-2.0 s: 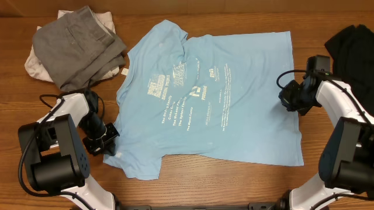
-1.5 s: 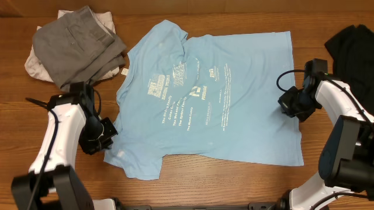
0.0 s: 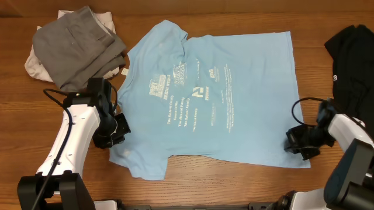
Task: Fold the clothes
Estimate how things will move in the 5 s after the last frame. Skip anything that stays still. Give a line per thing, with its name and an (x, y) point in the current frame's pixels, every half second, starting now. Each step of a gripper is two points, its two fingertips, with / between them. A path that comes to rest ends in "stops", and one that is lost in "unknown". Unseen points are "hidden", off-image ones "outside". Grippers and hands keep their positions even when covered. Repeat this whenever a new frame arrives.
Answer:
robot's left gripper: (122, 142)/(122, 142) (121, 146)/(122, 145) (110, 156)/(134, 145) (119, 167)/(142, 156) (131, 173)/(153, 165) (134, 179)/(151, 171) (139, 180)/(154, 172) (146, 175)/(150, 173) stops
robot's right gripper: (287, 150)/(287, 150) (295, 144)/(299, 151) (295, 126)/(309, 152) (296, 129)/(312, 156) (298, 126)/(314, 153) (301, 127)/(318, 154) (301, 128)/(318, 155) (305, 128)/(319, 157) (317, 141)/(325, 171) (309, 152)/(315, 177) (308, 157)/(312, 179)

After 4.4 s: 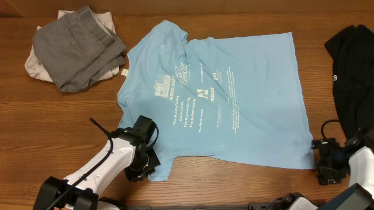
light blue t-shirt: (209, 102) (209, 102) (209, 102) (209, 103) (208, 104) (206, 108) (208, 100) (210, 91) stops
robot's left gripper: (147, 175)/(149, 174) (147, 175)/(149, 174) (147, 175)/(150, 174) (147, 176)/(147, 176) (140, 175)/(141, 174) (134, 181)/(134, 181) (137, 151)/(138, 151) (138, 123)/(138, 123) (131, 105)/(131, 105) (116, 113)/(143, 103) (128, 128)/(138, 125)
robot's right gripper: (311, 150)/(317, 176) (308, 156)/(313, 179) (308, 161)/(311, 176) (309, 169)/(309, 169) (315, 167)/(315, 167) (315, 169)/(315, 169) (324, 153)/(324, 153) (322, 127)/(322, 127) (310, 109)/(310, 109) (301, 96)/(308, 121) (300, 110)/(308, 122)

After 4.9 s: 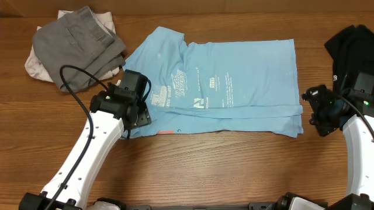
light blue t-shirt: (209, 88) (209, 88) (209, 88) (209, 88) (209, 88) (207, 89) (205, 93) (204, 98) stops
robot's left gripper: (118, 126)/(140, 119) (140, 137)/(140, 137) (132, 137)/(132, 137) (132, 135)/(132, 135) (132, 135)/(132, 135) (125, 137)/(125, 137) (117, 142)/(117, 142) (113, 155)/(114, 155) (102, 146)/(110, 141) (132, 139)/(148, 132) (118, 137)/(136, 131)
robot's right gripper: (302, 100)/(314, 122) (292, 125)/(296, 129) (286, 126)/(288, 130) (285, 124)/(287, 128) (292, 132)/(292, 132) (294, 132)/(294, 132) (295, 134)/(295, 134) (309, 149)/(309, 149) (308, 125)/(319, 147) (279, 111)/(293, 135) (270, 107)/(285, 129)

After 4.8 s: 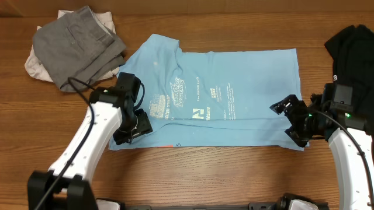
robot's left gripper: (128, 140)/(146, 132) (116, 129)/(132, 127) (122, 126)/(138, 127) (123, 129)/(137, 130) (126, 127)/(132, 127) (122, 117)/(122, 117) (90, 115)/(118, 114) (90, 96)/(120, 91) (124, 123)/(147, 113) (133, 129)/(153, 118) (135, 132)/(153, 121)

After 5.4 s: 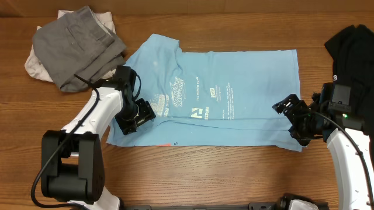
robot's left gripper: (136, 130)/(152, 120) (138, 131)/(153, 122) (138, 134)/(152, 125) (137, 128)/(151, 120) (138, 127)/(151, 119) (143, 121)/(147, 119) (149, 104)/(149, 103) (144, 86)/(160, 75) (137, 108)/(158, 94) (119, 121)/(137, 110) (127, 123)/(127, 123)

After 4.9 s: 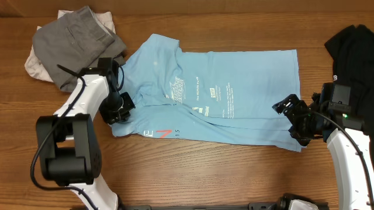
light blue t-shirt: (207, 95) (201, 98) (194, 101) (192, 102) (192, 102) (192, 102) (191, 102) (192, 103) (194, 104) stops
robot's left gripper: (126, 121)/(127, 121) (123, 127)/(123, 127) (91, 140)/(97, 137) (93, 125)/(103, 120) (113, 119)/(141, 110) stops
robot's right gripper: (273, 107)/(290, 129) (273, 107)/(290, 129) (273, 107)/(290, 129) (272, 111)/(288, 133) (260, 120)/(272, 141) (261, 118)/(273, 139) (260, 115)/(269, 132) (262, 117)/(271, 135) (271, 125)/(282, 145) (270, 126)/(280, 145) (266, 124)/(274, 141)

